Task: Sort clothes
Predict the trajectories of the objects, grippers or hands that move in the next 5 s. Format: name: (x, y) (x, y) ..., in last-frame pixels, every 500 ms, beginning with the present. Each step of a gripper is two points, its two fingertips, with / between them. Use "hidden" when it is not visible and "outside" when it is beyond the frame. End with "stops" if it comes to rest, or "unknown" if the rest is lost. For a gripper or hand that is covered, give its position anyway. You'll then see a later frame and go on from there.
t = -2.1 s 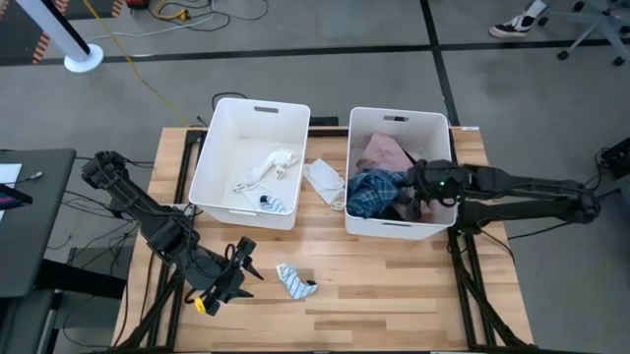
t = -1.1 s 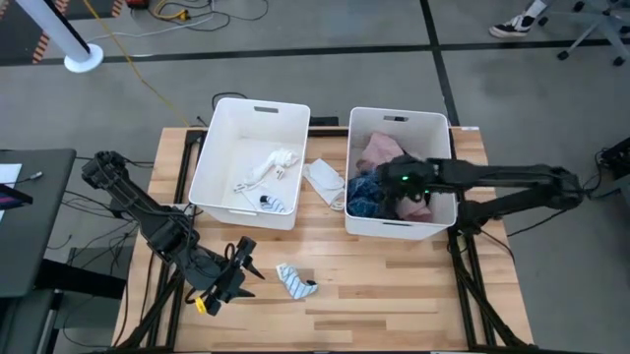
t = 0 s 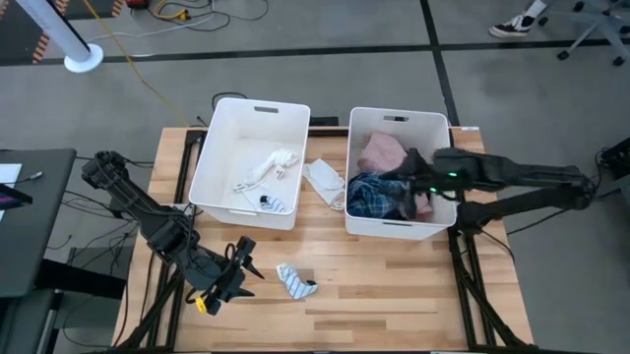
robot's left gripper: (263, 279)/(254, 295) (263, 279)/(254, 295) (264, 280)/(255, 296) (265, 281)/(255, 297) (264, 281)/(255, 296) (266, 296)/(256, 311) (271, 309)/(260, 323) (272, 310)/(262, 325) (272, 311)/(262, 325) (272, 311)/(262, 326) (279, 318)/(269, 332)
robot's right gripper: (375, 191)/(377, 177) (407, 215)/(402, 199) (405, 220)/(399, 204) (405, 220)/(399, 204) (405, 220)/(399, 204) (405, 219)/(399, 204) (405, 220)/(399, 204) (405, 220)/(399, 204) (405, 219)/(399, 204) (402, 221)/(397, 205) (383, 230)/(379, 214)

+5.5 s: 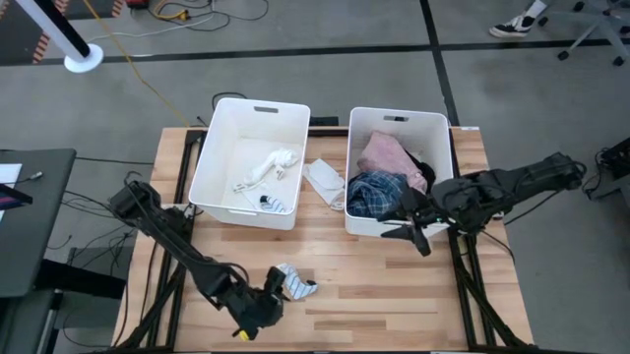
light blue striped sock: (294, 282) (295, 283) (295, 283) (295, 282) (295, 280) (290, 274) (281, 256) (272, 239) stops
robot's left gripper: (289, 302)/(281, 315) (300, 285)/(292, 304) (302, 275)/(293, 296) (298, 277)/(292, 293) (292, 287)/(292, 287) (294, 292)/(294, 292) (290, 275)/(290, 275) (272, 241)/(272, 241) (277, 251)/(277, 251) (277, 251)/(276, 251) (276, 244)/(276, 245)
robot's right gripper: (380, 236)/(377, 221) (387, 247)/(383, 232) (392, 256)/(387, 241) (387, 264)/(383, 248) (386, 267)/(382, 251) (388, 272)/(384, 256) (378, 272)/(370, 254) (333, 244)/(330, 224) (295, 237)/(293, 217) (279, 247)/(276, 230) (278, 241)/(278, 240)

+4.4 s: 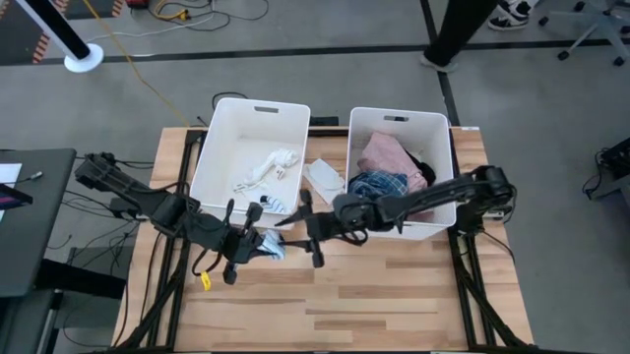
light blue striped sock: (271, 245) (271, 240) (272, 236) (273, 236) (273, 235) (272, 221) (268, 188) (268, 175) (266, 172) (264, 177) (269, 183)
robot's left gripper: (278, 253)/(277, 253) (275, 247)/(275, 247) (275, 240)/(275, 240) (279, 244)/(279, 245) (280, 244)/(280, 245) (263, 230)/(261, 244) (240, 229)/(237, 245) (228, 255)/(223, 272) (236, 273)/(231, 289) stops
robot's right gripper: (278, 243)/(275, 225) (279, 242)/(278, 241) (283, 253)/(280, 237) (282, 245)/(280, 222) (282, 234)/(282, 233) (277, 215)/(277, 214) (273, 173)/(273, 173) (274, 160)/(274, 159) (271, 160)/(271, 160) (262, 167)/(262, 164) (275, 173)/(275, 166)

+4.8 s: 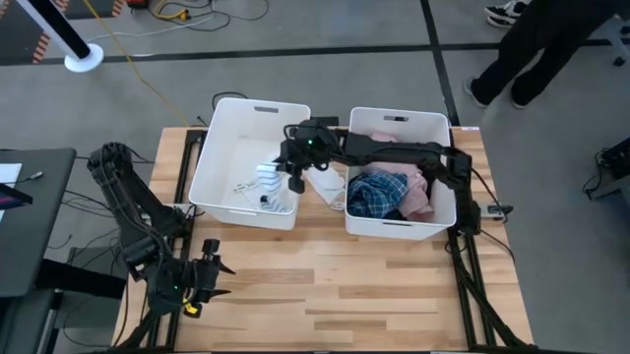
light blue striped sock: (270, 179) (268, 189) (267, 198) stops
robot's left gripper: (235, 275)/(231, 292) (235, 275)/(231, 291) (235, 275)/(231, 291) (236, 274)/(232, 290) (238, 271)/(233, 288) (239, 268)/(235, 285) (240, 264)/(237, 280) (245, 259)/(242, 275) stops
robot's right gripper: (271, 170)/(271, 165) (280, 178)/(280, 164) (279, 180)/(279, 163) (298, 209)/(293, 189) (332, 245)/(325, 226) (337, 266)/(330, 246) (331, 272)/(328, 253) (325, 242)/(328, 225) (327, 235)/(330, 218) (305, 223)/(307, 206) (323, 218)/(324, 201)

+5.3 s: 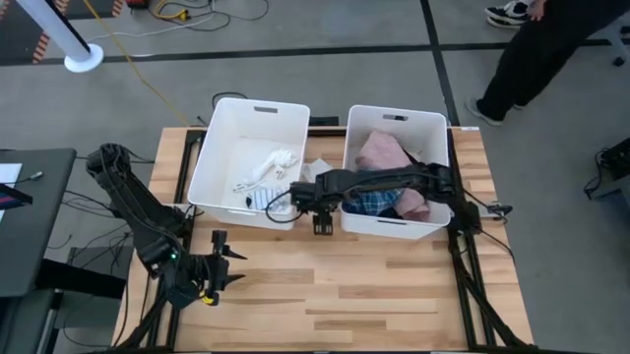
white sock: (326, 184) (326, 184) (326, 184) (326, 184) (326, 184) (326, 184) (326, 184) (326, 184) (325, 183) (325, 186) (326, 206)
robot's left gripper: (247, 260)/(245, 276) (247, 260)/(245, 276) (252, 267)/(248, 283) (275, 274)/(271, 289) (316, 260)/(313, 274) (336, 238)/(336, 250) (337, 216)/(339, 227) (327, 203)/(331, 217) (327, 196)/(331, 208) (331, 215)/(331, 215) (330, 241)/(330, 241)
robot's right gripper: (321, 219)/(322, 203) (323, 212)/(324, 196) (326, 232)/(324, 213) (350, 286)/(344, 265) (367, 304)/(364, 281) (382, 311)/(381, 288) (392, 319)/(392, 296) (395, 319)/(396, 296) stops

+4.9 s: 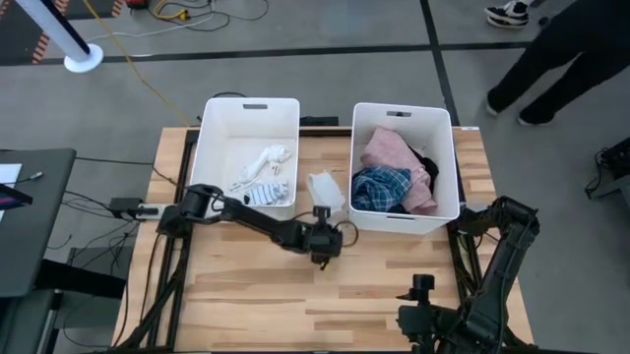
white sock: (326, 198) (326, 238) (324, 244) (323, 249) (323, 250) (323, 250) (322, 253) (324, 267) (325, 273) (324, 249) (329, 237)
robot's left gripper: (330, 233)/(330, 233) (326, 270)/(326, 270) (319, 283)/(315, 291) (314, 277)/(307, 296) (285, 272)/(279, 291) (275, 271)/(270, 290) (274, 271)/(269, 290) (274, 259)/(272, 276) (273, 248)/(277, 269) (297, 252)/(301, 277) (316, 225)/(321, 250)
robot's right gripper: (396, 319)/(397, 296) (392, 326)/(391, 303) (385, 320)/(385, 297) (369, 315)/(369, 294) (335, 291)/(337, 272) (328, 275)/(331, 257) (321, 275)/(323, 263) (321, 272)/(321, 271) (327, 258)/(327, 258) (326, 231)/(326, 231) (329, 224)/(329, 224)

